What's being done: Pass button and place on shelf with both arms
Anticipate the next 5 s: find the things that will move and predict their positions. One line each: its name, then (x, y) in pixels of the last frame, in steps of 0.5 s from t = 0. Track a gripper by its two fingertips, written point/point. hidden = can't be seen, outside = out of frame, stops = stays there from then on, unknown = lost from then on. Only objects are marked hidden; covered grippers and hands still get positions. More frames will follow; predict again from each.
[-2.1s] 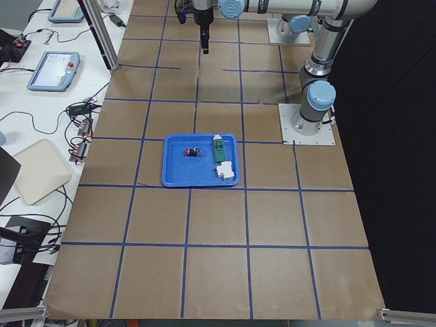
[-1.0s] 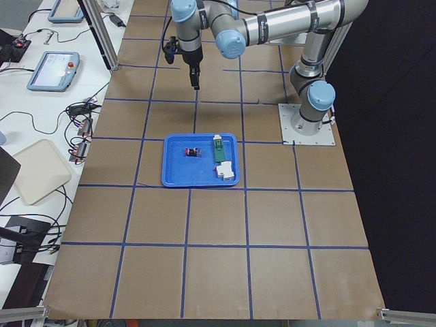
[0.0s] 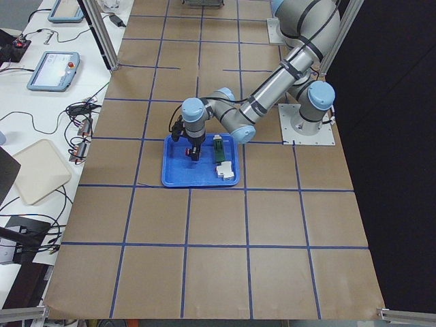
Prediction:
red and black push button: (193, 152) (190, 146) (186, 141) (187, 119) (192, 75) (198, 32) (203, 5) hidden hidden hidden hidden
black two-finger gripper: (195, 160)/(196, 152) (191, 153)/(193, 147) (186, 147)/(190, 141) (186, 124)/(191, 120) (191, 79)/(196, 76) (196, 34)/(201, 33) (200, 7)/(206, 7) outside outside outside outside

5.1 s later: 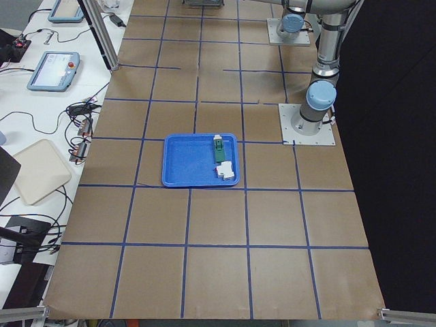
black two-finger gripper: outside outside outside outside outside outside outside outside outside (191, 52)/(188, 45) (197, 59)/(195, 52)

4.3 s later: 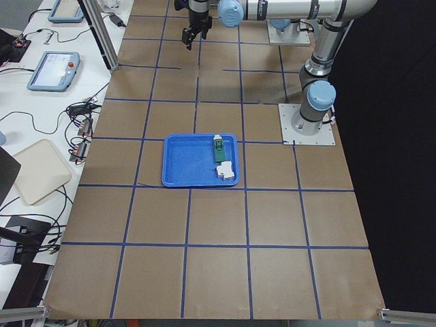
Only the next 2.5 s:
black two-finger gripper: (189, 49)/(185, 42) (194, 56)/(192, 49) (199, 60)/(199, 54) (203, 57)/(203, 51) (206, 54)/(207, 47) (208, 52)/(209, 46)

